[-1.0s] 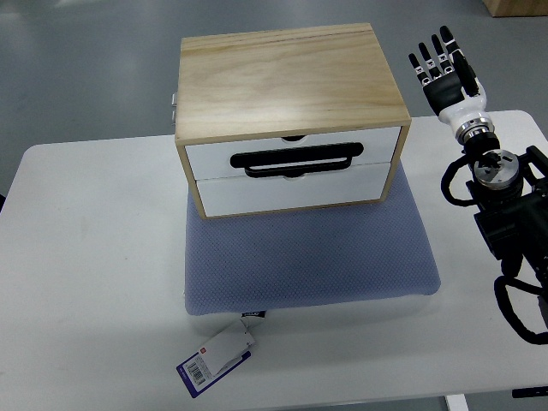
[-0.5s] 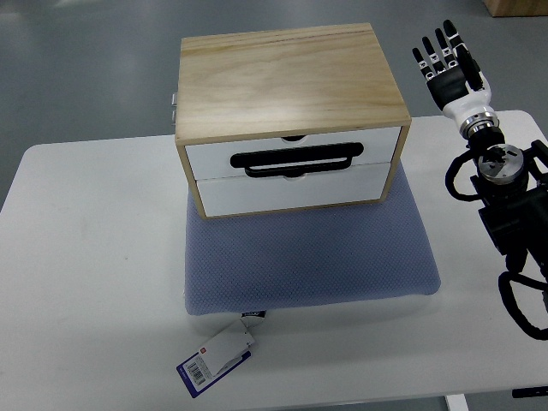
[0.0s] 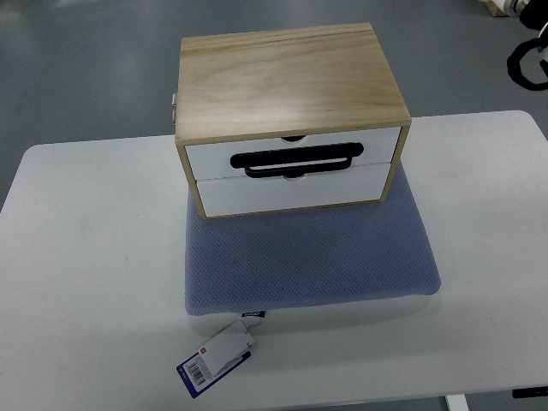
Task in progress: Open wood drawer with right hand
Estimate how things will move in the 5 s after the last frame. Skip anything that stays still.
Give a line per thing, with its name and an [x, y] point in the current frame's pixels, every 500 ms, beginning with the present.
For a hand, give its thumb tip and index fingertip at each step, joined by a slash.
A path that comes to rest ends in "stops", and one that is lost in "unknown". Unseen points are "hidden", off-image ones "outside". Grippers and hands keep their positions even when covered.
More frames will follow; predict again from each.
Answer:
white-fronted wooden drawer with black handle: [294, 154] [294, 154] [294, 154] [294, 154] [294, 154] [294, 154] [294, 156] [294, 160] [294, 166] [296, 175] [299, 184]
right five-fingered robot hand: outside [299, 14]/[257, 1] [281, 139]/[235, 87] [274, 184]/[239, 138] [288, 201]/[258, 157] [304, 204]/[275, 158] [310, 211]/[281, 166] [316, 221]/[284, 178] [323, 235]/[286, 193] [331, 254]/[286, 213] [341, 275]/[288, 232]

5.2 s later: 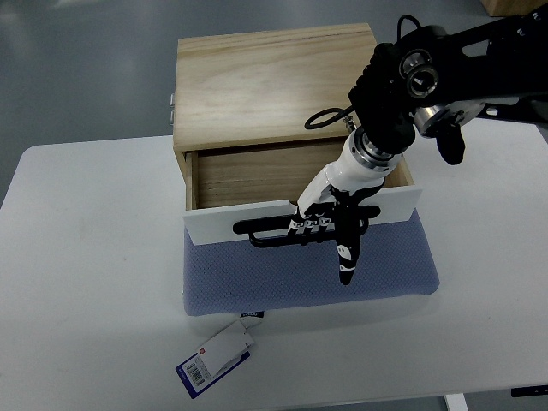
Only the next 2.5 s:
right five-fingered robot hand: [345, 283]/[289, 239] [346, 277]/[287, 235] [350, 270]/[291, 229] [347, 256]/[288, 217] [343, 234]/[283, 192] outside

